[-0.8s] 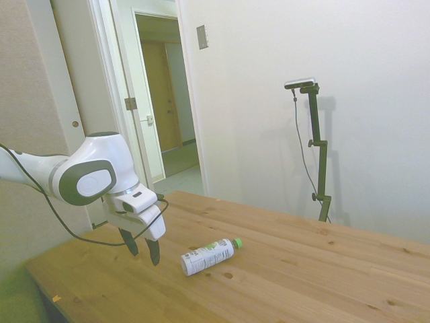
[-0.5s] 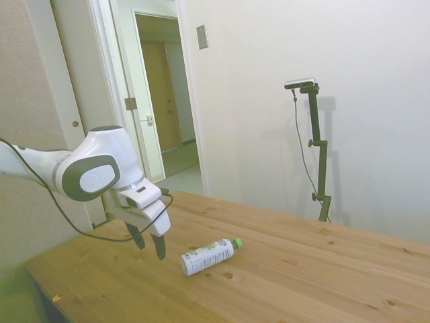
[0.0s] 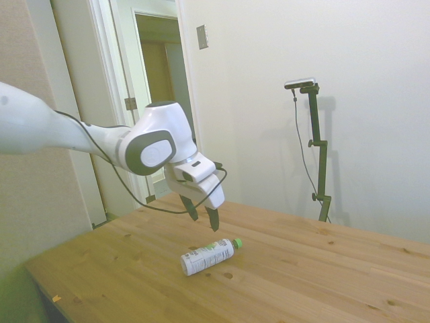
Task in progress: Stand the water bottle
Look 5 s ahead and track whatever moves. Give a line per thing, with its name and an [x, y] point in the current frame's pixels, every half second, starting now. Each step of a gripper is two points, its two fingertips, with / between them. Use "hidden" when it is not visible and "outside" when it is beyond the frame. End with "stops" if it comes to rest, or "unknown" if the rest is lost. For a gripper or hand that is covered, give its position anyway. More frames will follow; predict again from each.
white water bottle with green cap: [210, 256] [210, 256] [210, 256] [210, 256] [209, 257] [208, 256] [214, 242] [242, 217] [269, 192] [276, 194] [283, 197]
gripper: [212, 227]/[194, 217] [239, 231]/[223, 221] [243, 247]/[228, 237] [242, 250]/[227, 241] [240, 250]/[228, 242] [238, 248]/[230, 243] [232, 213]/[229, 210] [247, 182]/[244, 179] [280, 164]/[278, 162] [283, 165]/[282, 163] [284, 172]/[283, 170]

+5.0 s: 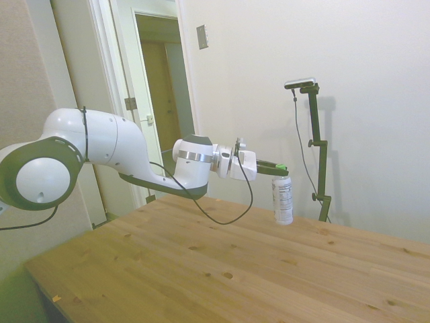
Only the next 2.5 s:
white water bottle with green cap: [283, 197] [285, 202] [287, 208] [289, 212] stops
gripper: [284, 172]/[283, 170] [288, 185]/[288, 183] [290, 188]/[289, 185] [291, 187]/[290, 184] [290, 187]/[289, 180] [262, 183]/[259, 175]

